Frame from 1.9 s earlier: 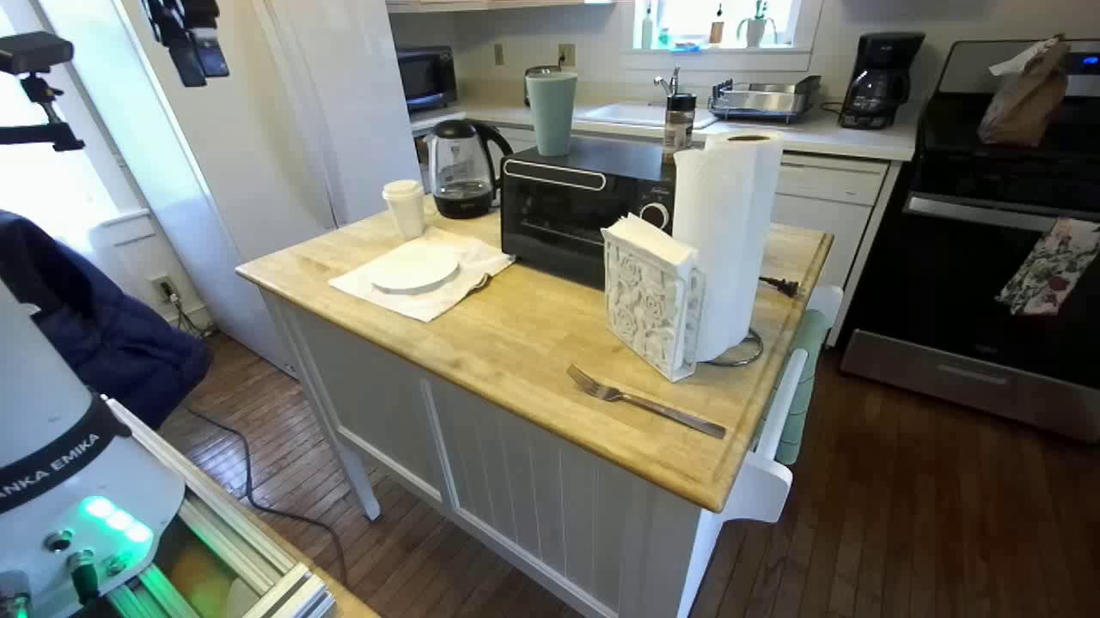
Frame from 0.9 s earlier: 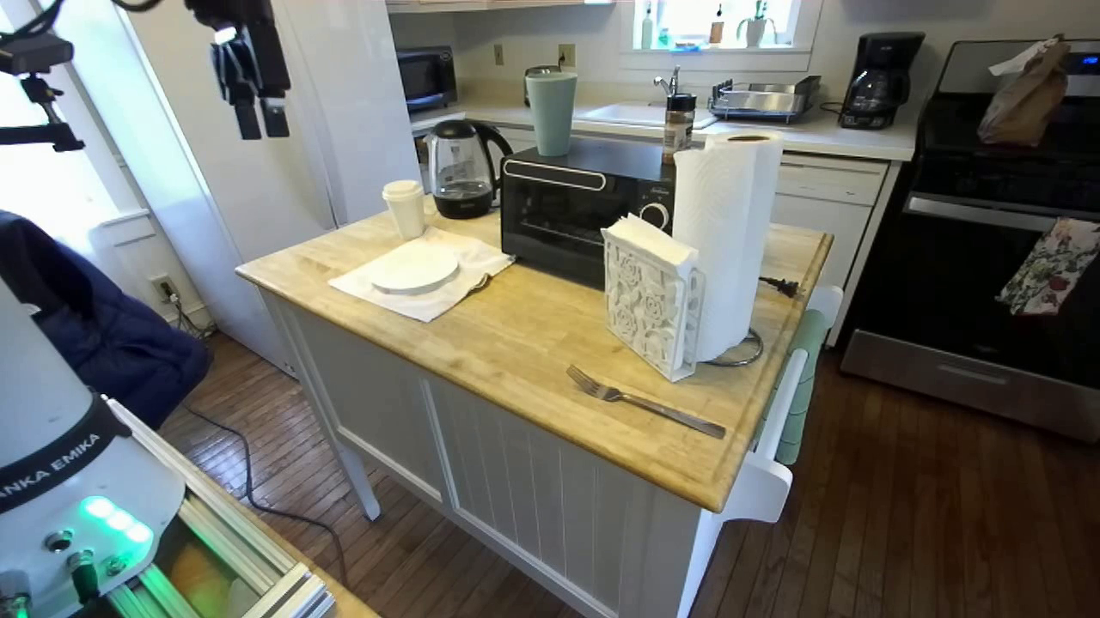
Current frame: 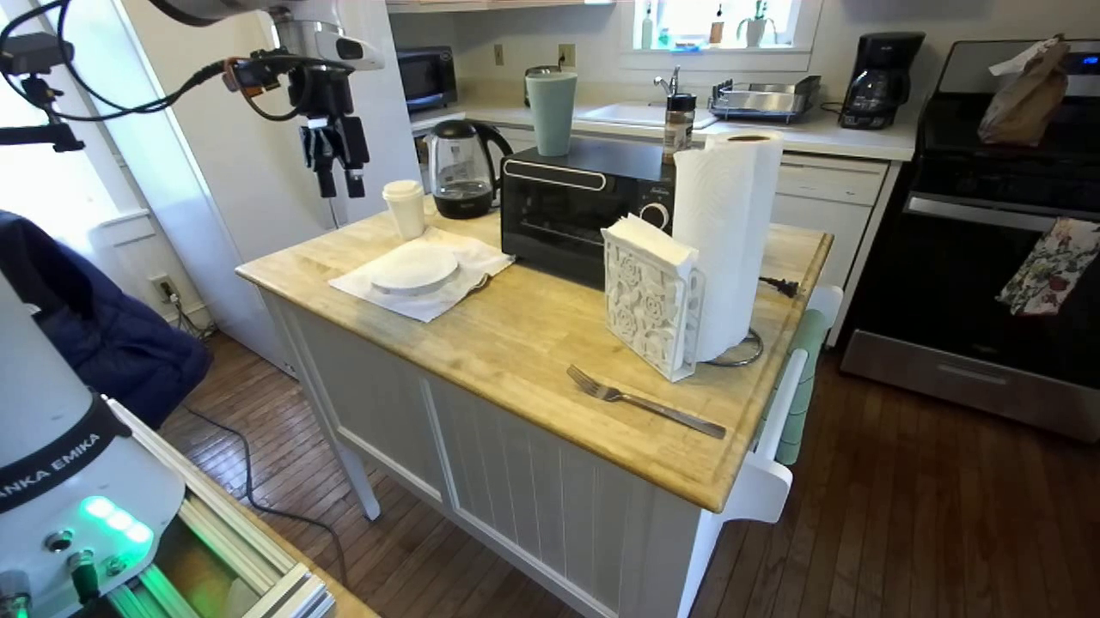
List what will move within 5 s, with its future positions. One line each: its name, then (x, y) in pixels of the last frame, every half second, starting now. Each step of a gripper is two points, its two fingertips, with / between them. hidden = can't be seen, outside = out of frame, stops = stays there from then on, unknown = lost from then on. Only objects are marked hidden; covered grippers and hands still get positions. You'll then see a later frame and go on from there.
gripper: (359, 196)/(333, 197) (371, 220)/(352, 222) (372, 222)/(353, 223) (375, 230)/(358, 236) (377, 231)/(361, 243) (383, 234)/(369, 251) (390, 237)/(378, 257) (391, 236)/(379, 257) (390, 234)/(378, 255) (387, 233)/(375, 254) (391, 244)/(379, 265)

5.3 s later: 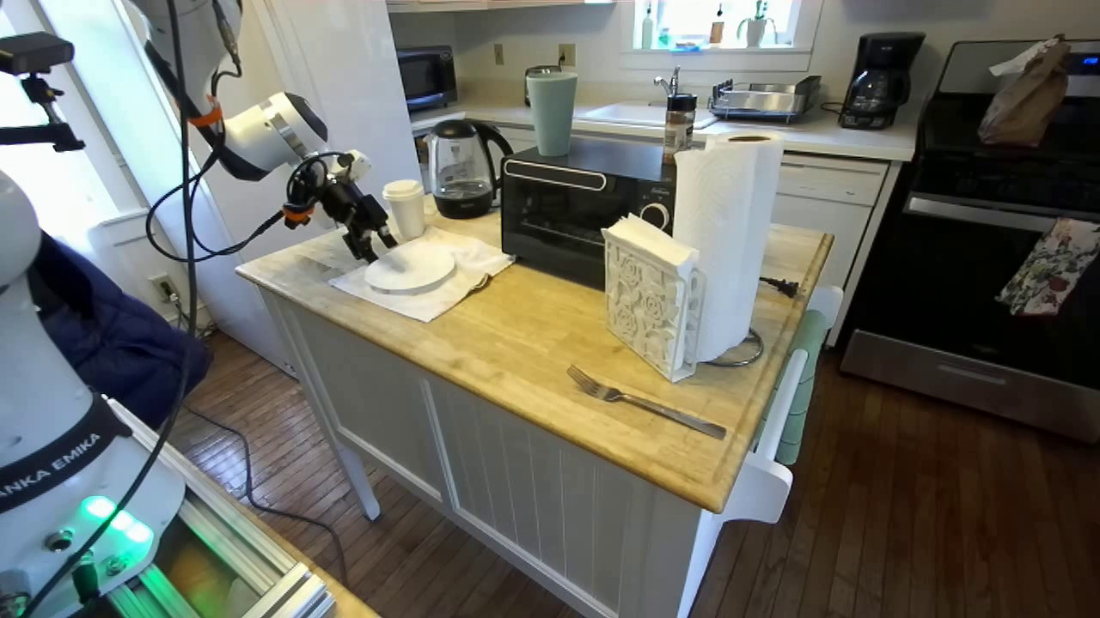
gripper: (393, 245)/(382, 266) (395, 256)/(389, 267) (395, 262)/(394, 264) (396, 258)/(395, 260) (398, 248)/(397, 249) (400, 239)/(399, 241) (397, 256)/(397, 257) (400, 257)/(395, 266) (402, 256)/(397, 266) (404, 242)/(394, 261) (410, 223)/(398, 244)

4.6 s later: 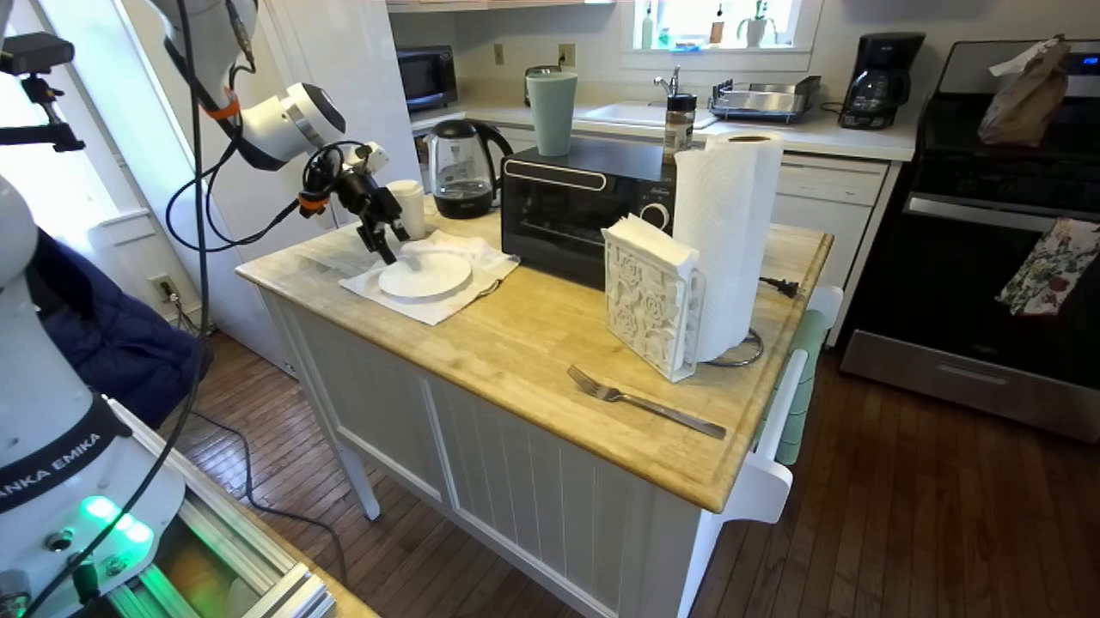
white plate: (424, 275) (424, 275) (425, 275) (426, 275) (429, 276) (434, 275) (433, 272) (430, 270) (430, 269) (437, 268) (446, 273)
gripper: (405, 239)/(394, 259) (413, 222)/(401, 243) (421, 232)/(409, 251) (428, 242)/(415, 258) (427, 257)/(419, 265) (425, 262)/(423, 264) (423, 255)/(422, 257) (417, 245)/(417, 245) (415, 245)/(415, 245) (422, 244)/(422, 245) (429, 252)/(428, 253)

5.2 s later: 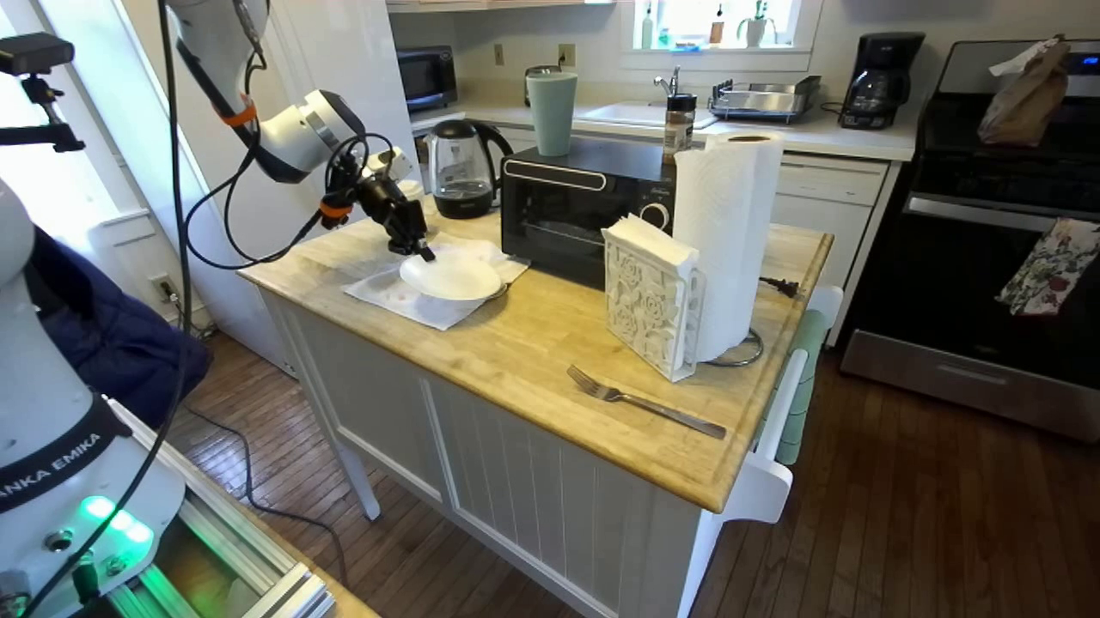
white plate: (450, 276) (458, 287) (448, 287) (423, 281) (410, 276) (405, 272) (415, 263) (439, 258) (451, 279) (458, 297) (461, 304)
white paper napkin: (437, 280) (436, 280) (433, 277) (421, 270) (414, 266) stops
gripper: (431, 257)/(431, 258) (440, 268)/(439, 270) (429, 263)/(428, 264) (404, 256)/(403, 257) (390, 251)/(389, 252) (378, 248)/(378, 249) (393, 239)/(392, 241) (415, 237)/(415, 238) (427, 260)/(426, 261) (435, 275)/(434, 277) (435, 283)/(434, 285)

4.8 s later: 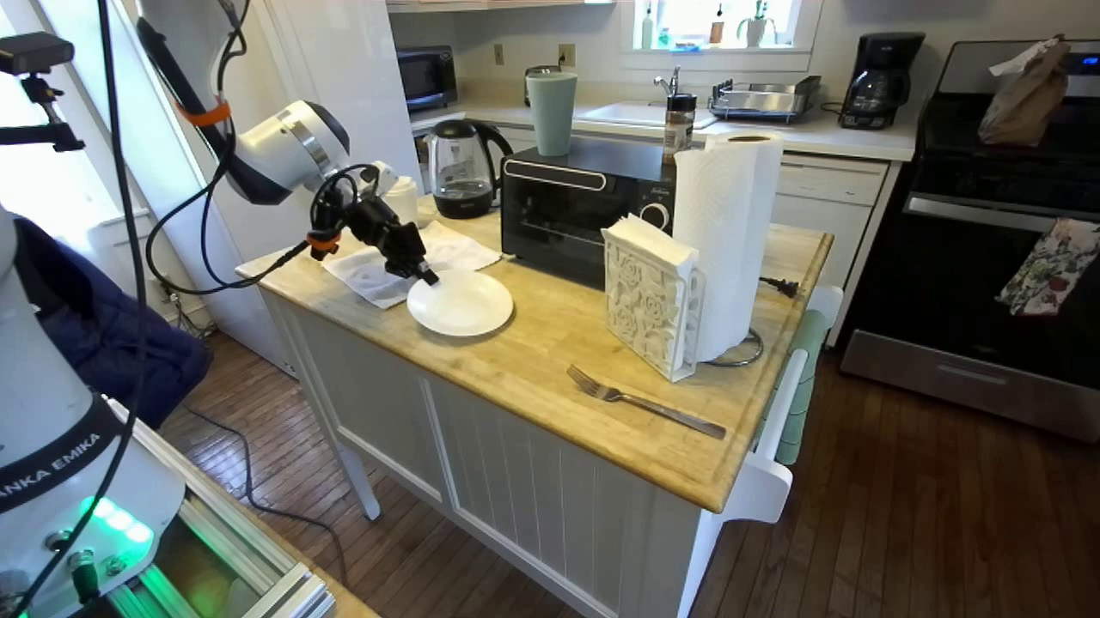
gripper: (435, 280)/(434, 281) (435, 284)/(434, 285) (438, 279)/(431, 293) (437, 265)/(423, 288) (429, 223)/(417, 238) (427, 214)/(416, 227) (447, 153)/(444, 161) (471, 104)/(474, 101) (481, 94)/(483, 87) (508, 61)/(509, 51) (539, 51)/(538, 42)

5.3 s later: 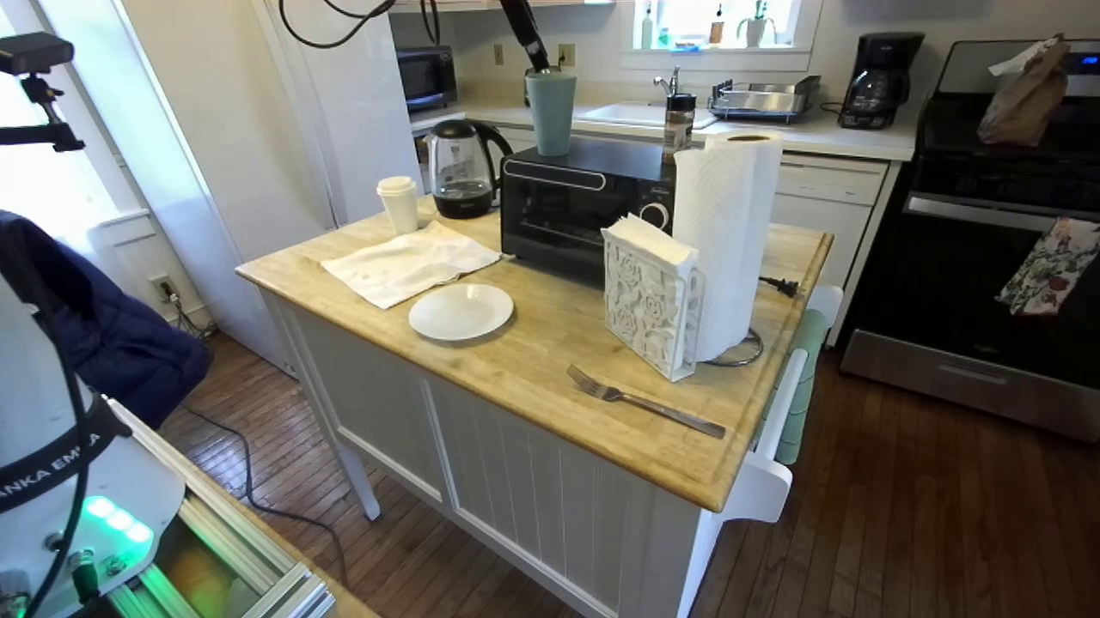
tall green cup: (552, 113) (552, 113) (552, 113) (552, 113) (551, 112) (545, 106) (520, 104) (489, 131) (474, 170) (478, 204) (473, 232)
gripper: (544, 67)/(543, 58) (553, 80)/(552, 72) (554, 87)/(553, 77) (555, 106)/(555, 100) (554, 106)/(554, 105) (548, 98)/(548, 97) (523, 88)/(523, 88) (488, 119)/(489, 118) (477, 162)/(477, 162) (479, 197)/(479, 196) (470, 225)/(471, 224)

